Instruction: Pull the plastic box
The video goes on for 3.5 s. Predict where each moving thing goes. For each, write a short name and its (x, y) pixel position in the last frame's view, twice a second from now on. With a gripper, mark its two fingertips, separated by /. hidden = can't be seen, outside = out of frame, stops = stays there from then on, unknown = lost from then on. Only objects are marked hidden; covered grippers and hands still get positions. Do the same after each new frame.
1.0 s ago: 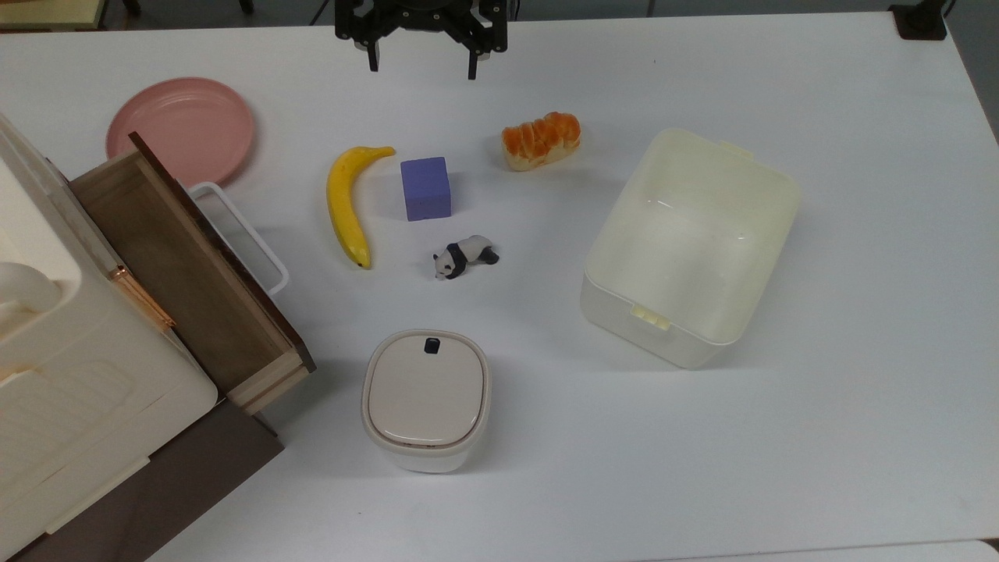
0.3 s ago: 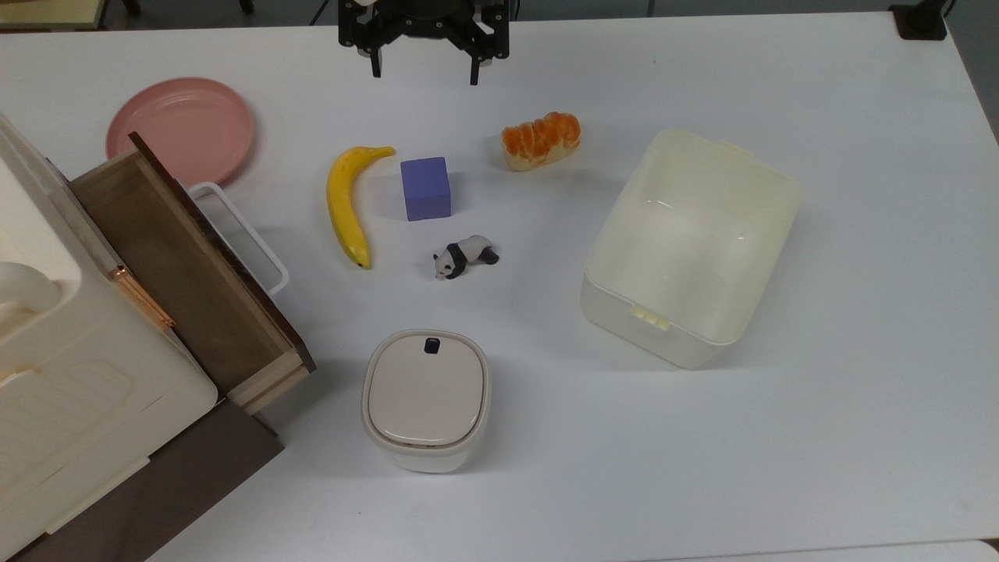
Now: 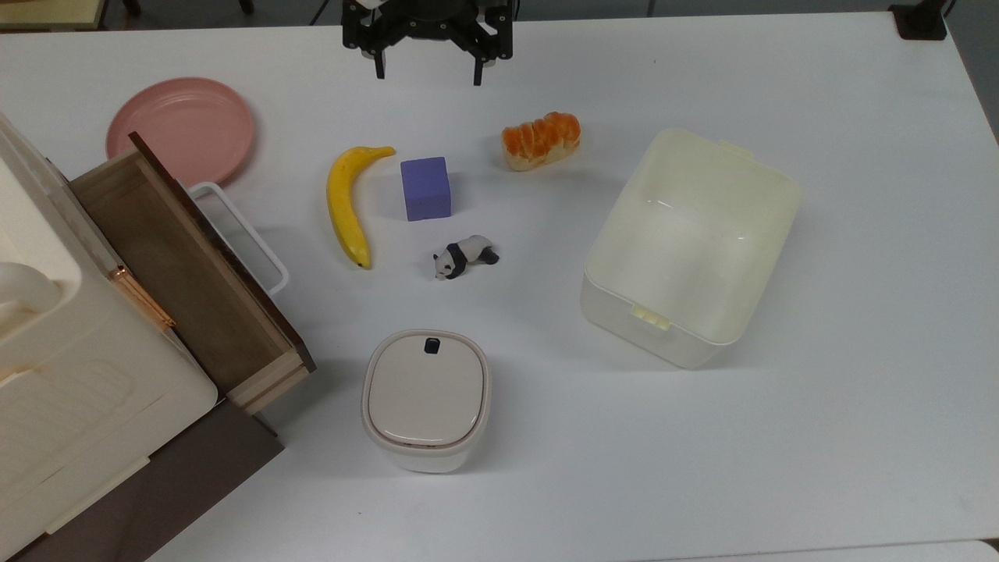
translucent plastic box: (690, 248) (690, 248) (690, 248) (690, 248) (683, 247) (653, 241) (620, 236) (620, 236)
gripper: (387, 72)/(474, 78) (447, 140)/(526, 128) (549, 168)/(594, 114) (625, 197)/(652, 141) (627, 234)/(653, 180) (564, 242)/(599, 191) (524, 236)/(566, 187) (498, 156)/(571, 129)

